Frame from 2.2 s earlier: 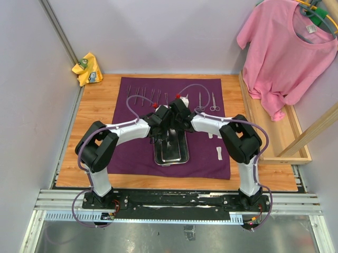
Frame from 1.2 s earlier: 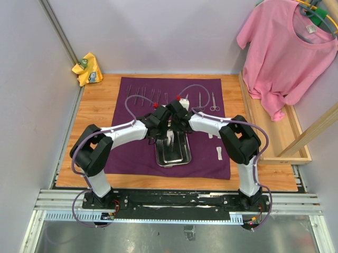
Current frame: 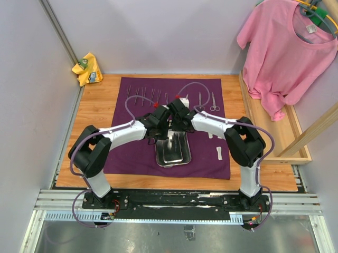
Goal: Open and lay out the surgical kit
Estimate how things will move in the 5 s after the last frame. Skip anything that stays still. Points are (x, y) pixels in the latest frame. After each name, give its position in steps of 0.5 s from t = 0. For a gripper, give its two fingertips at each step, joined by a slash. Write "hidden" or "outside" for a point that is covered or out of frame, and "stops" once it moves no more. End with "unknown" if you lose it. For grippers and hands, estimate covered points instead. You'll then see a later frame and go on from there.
steel tray: (172, 144) (173, 144) (175, 144) (180, 144) (180, 144) (180, 144) (180, 144) (180, 144) (181, 144) (180, 143) (177, 143)
slim metal scalpel handle: (172, 140) (174, 140) (177, 140) (184, 139) stops
robot's left gripper: (166, 137)/(166, 137) (171, 148)/(171, 148) (177, 149)/(177, 149) (179, 146)/(179, 146) (175, 146)/(175, 146) (173, 147)/(173, 147) (171, 145)/(171, 145) (169, 142)/(169, 142) stops
robot's right gripper: (175, 129)/(177, 129) (173, 129)/(176, 129) (177, 129)/(180, 129) (180, 128)/(184, 127) (178, 129)/(180, 128) (178, 128)/(178, 128) (177, 128)/(177, 128) (179, 130)/(184, 129) (180, 139)/(190, 137) (179, 139)/(186, 139) (180, 137)/(180, 137)

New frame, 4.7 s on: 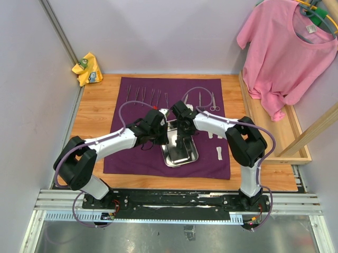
robot's left gripper: (168, 142)/(168, 142) (168, 142)/(168, 142) (168, 141)/(168, 141) (169, 137)/(169, 137) (166, 137)/(166, 137) (166, 133)/(166, 133) (165, 131)/(165, 131) (162, 128)/(162, 128) (159, 131)/(159, 131) stops
robot's right gripper: (180, 138)/(182, 138) (180, 136)/(180, 136) (183, 136)/(184, 136) (180, 133)/(186, 132) (176, 133)/(186, 132) (178, 134)/(181, 134) (180, 130)/(186, 129) (194, 145)/(200, 144) (194, 146)/(194, 146) (200, 133)/(200, 133) (195, 154)/(195, 154)

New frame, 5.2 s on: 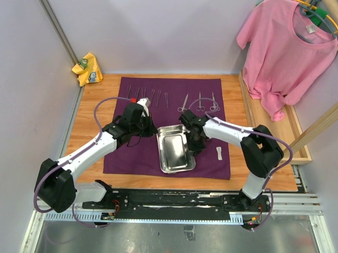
slim metal scalpel handle: (185, 144) (184, 142) (183, 140) (180, 139) (180, 139) stops
robot's left gripper: (157, 131)/(157, 131) (157, 127)/(157, 127) (157, 128)/(157, 128) (157, 129)/(157, 129) (157, 130)/(157, 130) (160, 130)/(160, 130) (162, 131)/(162, 131) (164, 133)/(168, 133) (167, 131)/(171, 131) (169, 132)/(173, 132) (170, 133)/(173, 133)
robot's right gripper: (192, 156)/(192, 156) (191, 150)/(192, 150) (193, 154)/(193, 154) (197, 155)/(198, 155) (194, 153)/(203, 152) (188, 139)/(198, 138) (189, 132)/(189, 132) stops

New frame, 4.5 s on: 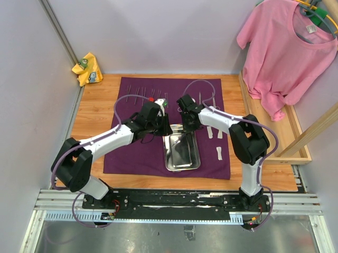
robot's left gripper: (169, 132)/(173, 132) (170, 133)/(173, 133) (170, 134)/(173, 135) (170, 134)/(173, 135) (169, 135)/(175, 135) (169, 140)/(176, 141) (172, 139)/(178, 140) (171, 140)/(176, 141) (173, 142)/(176, 143) (174, 142)/(174, 142) (173, 141)/(173, 141)

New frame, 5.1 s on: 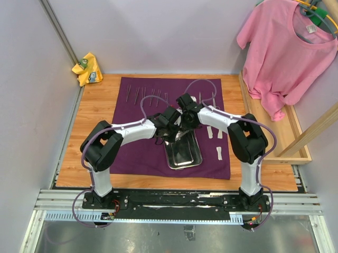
robot's right gripper: (184, 129)/(187, 129) (186, 126)/(190, 126) (191, 117)/(197, 117) (188, 125)/(194, 125) (185, 125)/(187, 125) (184, 128)/(185, 128) (184, 130)/(184, 130) (184, 130)/(184, 130) (184, 130)/(184, 130) (184, 131)/(185, 131) (187, 123)/(191, 123)

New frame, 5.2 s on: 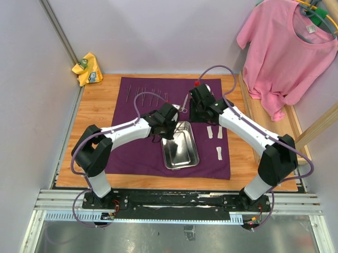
slim metal scalpel handle: (176, 129) (169, 121) (154, 113) (150, 118) (145, 121) (144, 126) stops
robot's left gripper: (172, 137)/(172, 137) (165, 131)/(165, 131) (152, 125)/(152, 125) (149, 128)/(149, 128) (145, 129)/(145, 129) (143, 134)/(144, 134) (133, 133)/(149, 128) (120, 113)/(137, 107) (105, 124)/(122, 119) (103, 124)/(120, 121) (104, 125)/(122, 123)
robot's right gripper: (190, 120)/(196, 120) (194, 133)/(201, 133) (190, 140)/(197, 139) (193, 145)/(194, 145) (196, 146)/(197, 146) (197, 147)/(202, 147) (193, 138)/(212, 137) (225, 123)/(246, 125) (244, 129)/(262, 133) (239, 127)/(258, 130) (236, 130)/(255, 132)

